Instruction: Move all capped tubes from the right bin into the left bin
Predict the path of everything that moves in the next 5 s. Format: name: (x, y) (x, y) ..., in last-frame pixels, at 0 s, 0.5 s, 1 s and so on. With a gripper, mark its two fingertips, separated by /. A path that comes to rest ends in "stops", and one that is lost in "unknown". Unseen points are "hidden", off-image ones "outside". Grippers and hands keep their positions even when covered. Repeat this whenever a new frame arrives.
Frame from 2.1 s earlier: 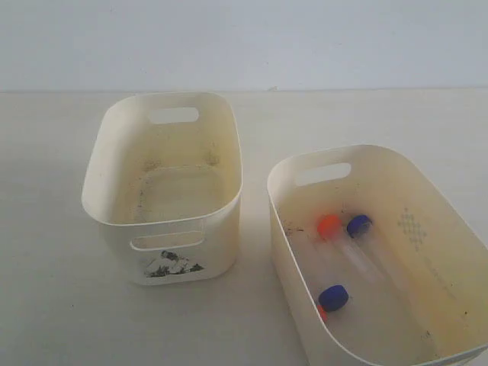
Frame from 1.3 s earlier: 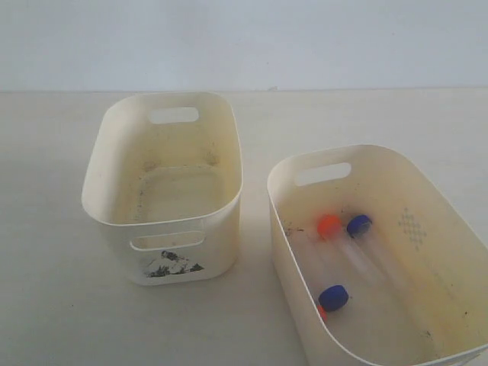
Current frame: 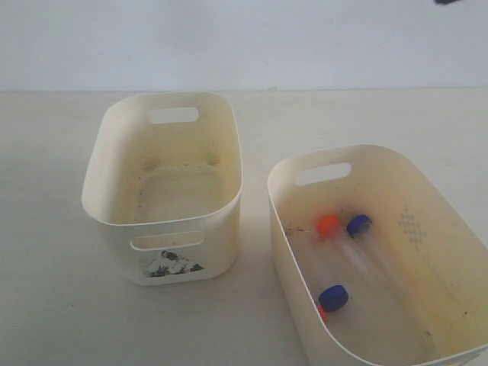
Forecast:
orange-capped clear tube: (351, 251) (351, 251) (351, 251) (351, 251) (351, 251) (351, 251) (351, 251) (351, 251) hidden hidden (307, 131)
robot's right gripper: outside (358, 202)/(359, 202) (345, 171)/(345, 171) (340, 184)/(340, 184) (352, 198)/(352, 198) (339, 232)/(339, 232) (311, 243)/(354, 228) (317, 249)/(353, 236) (316, 266)/(349, 252) (313, 247)/(336, 239) (306, 101)/(335, 97)

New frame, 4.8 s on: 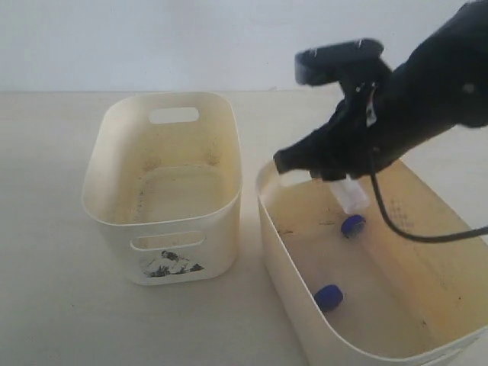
orange-capped clear tube: (335, 177) (265, 61) (176, 182) (143, 209) (139, 210) stops
robot's right gripper: (312, 168)/(338, 161) (232, 55)/(262, 53) (180, 104)/(210, 94) (271, 57)/(273, 56) (363, 174)/(364, 173) (339, 208)/(341, 208) (330, 230)/(331, 229) (322, 231)/(323, 230) (318, 238)/(319, 238) (322, 253)/(333, 248) (307, 266)/(345, 251)

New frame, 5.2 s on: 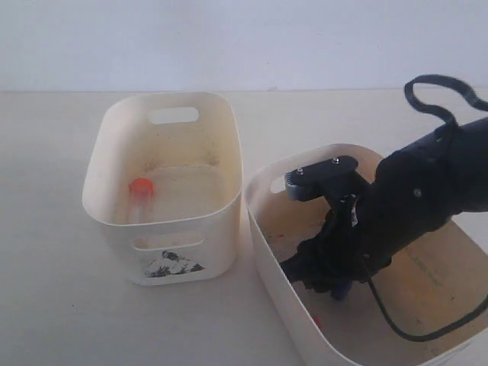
blue-capped clear tube: (324, 265) (326, 214) (248, 59) (192, 154) (169, 192) stops
robot's right gripper: (306, 280)/(343, 265) (313, 230)/(336, 219) (212, 58)/(243, 53) (184, 120)/(200, 115) (319, 61)/(321, 60) (396, 236)/(396, 236) (318, 235)/(318, 235) (310, 265)/(310, 265) (308, 279)/(308, 279) (306, 274)/(306, 274) (298, 273)/(298, 273)

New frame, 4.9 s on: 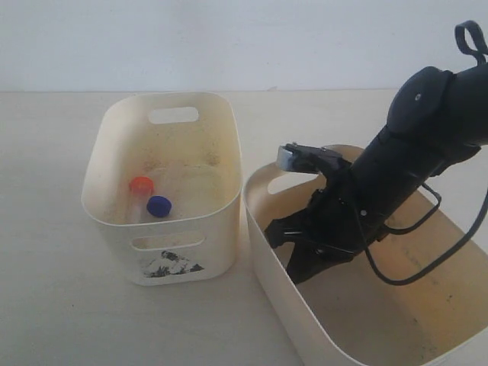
orange-capped clear tube: hidden hidden hidden (286, 307) (296, 274) (308, 233) (287, 179) (216, 104) (154, 188) (185, 201) (197, 198)
robot's right gripper: (293, 276)/(293, 276) (310, 284)/(310, 284) (291, 300)/(331, 285) (276, 305)/(317, 284) (287, 304)/(307, 297) (295, 272)/(316, 264) (292, 179)/(316, 173) (166, 78)/(193, 71) (192, 69)/(193, 69) (243, 90)/(244, 90) (416, 220)/(416, 220)

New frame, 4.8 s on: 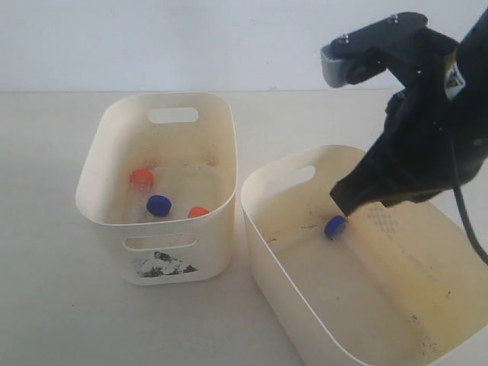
blue-capped clear tube: (358, 252) (358, 252) (358, 255) (357, 257) (356, 259) hidden hidden hidden (361, 263) (371, 206) (333, 101)
robot's right gripper: (379, 188)/(379, 188) (420, 220)/(420, 220) (382, 239)/(383, 239) (354, 256)/(354, 255) (346, 259)/(346, 259) (353, 285)/(357, 282) (320, 302)/(380, 254) (348, 300)/(376, 272) (356, 296)/(374, 277) (358, 258)/(379, 239) (330, 113)/(362, 102)

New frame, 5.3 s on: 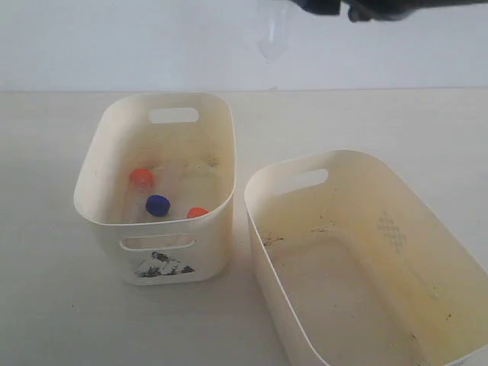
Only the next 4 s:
blue-capped clear tube: (165, 189) (165, 189) (189, 186) (207, 185) stops
orange-capped clear tube: (197, 198) (197, 198) (205, 199) (210, 199) stops
blue-capped clear tube: (274, 6) (169, 59) (170, 144) (177, 203) (180, 202) stops
robot's right gripper: outside (143, 66)/(175, 62) (161, 13)/(170, 12) outside outside outside outside outside outside

